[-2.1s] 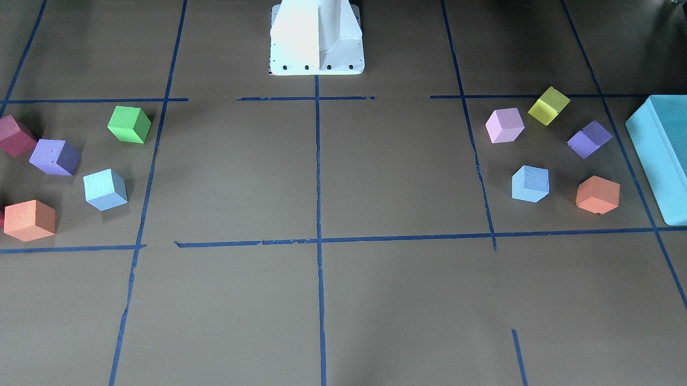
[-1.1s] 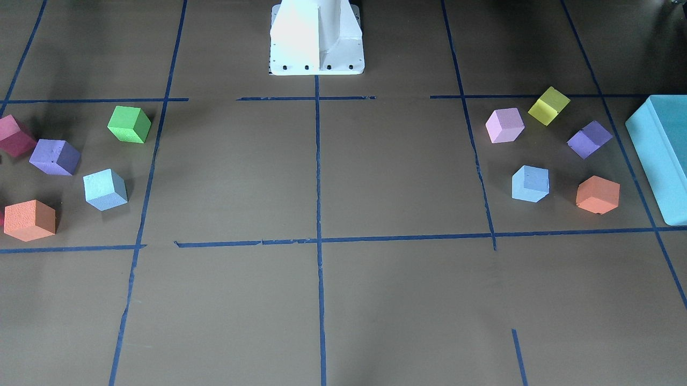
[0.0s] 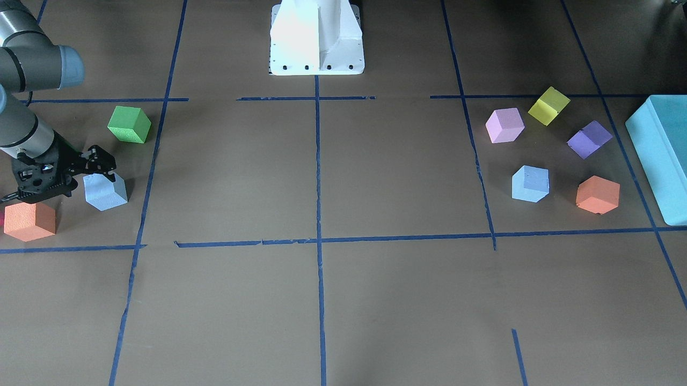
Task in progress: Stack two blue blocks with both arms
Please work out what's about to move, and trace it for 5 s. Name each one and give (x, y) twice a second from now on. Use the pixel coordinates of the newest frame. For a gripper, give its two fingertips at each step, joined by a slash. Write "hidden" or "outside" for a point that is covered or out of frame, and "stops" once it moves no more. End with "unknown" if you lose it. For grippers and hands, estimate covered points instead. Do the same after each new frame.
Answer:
light blue block: (105, 190) (139, 191) (172, 193) (206, 194) (274, 195) (327, 195) stops
robot's left gripper: outside outside outside outside outside outside outside outside outside outside/(664, 132) (643, 158)/(602, 145)
robot's right gripper: (113, 180)/(73, 194) (120, 182)/(82, 195) (128, 190)/(104, 198) (212, 192)/(187, 195) (314, 195)/(291, 194) (340, 196)/(316, 194) (352, 192)/(311, 192) (250, 199)/(198, 203) (25, 198)/outside outside outside

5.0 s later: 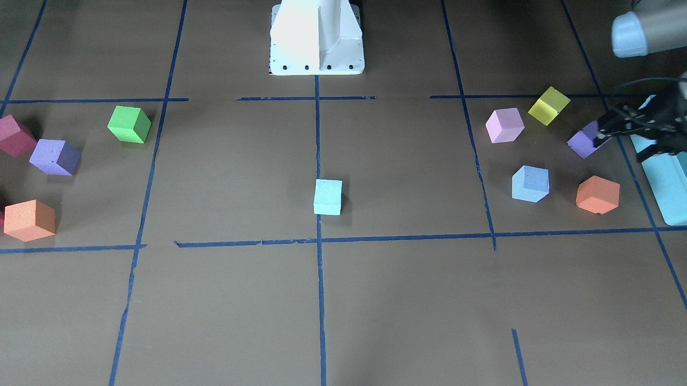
light blue block: (530, 183) (530, 183) (530, 183) (529, 185) (526, 188) (468, 189) (409, 188) (364, 182) (328, 178) stops
robot's left gripper: (639, 159)/(598, 146) (583, 174)/(544, 162) (557, 182)/(521, 172) (548, 185)/(515, 178) (535, 188)/(514, 183) (495, 197)/(473, 192) (396, 178)/(372, 175) (344, 178)/(320, 175) (338, 178)/(315, 176) (341, 181)/(317, 178) (344, 183)/(313, 180)

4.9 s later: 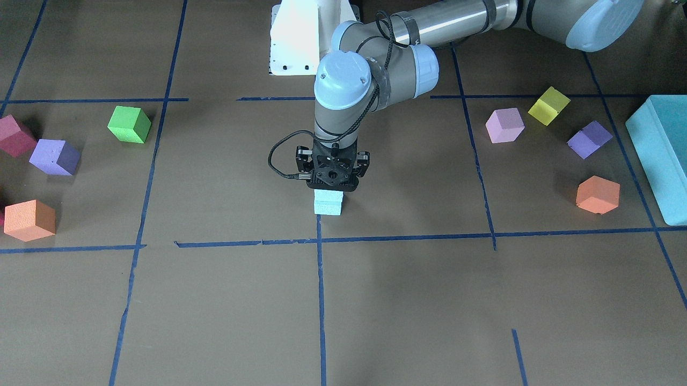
robot's left gripper: (342, 182)/(316, 180) (349, 186)/(308, 183) (404, 186)/(360, 179) (577, 195)/(531, 179) outside/(682, 158) outside outside stops

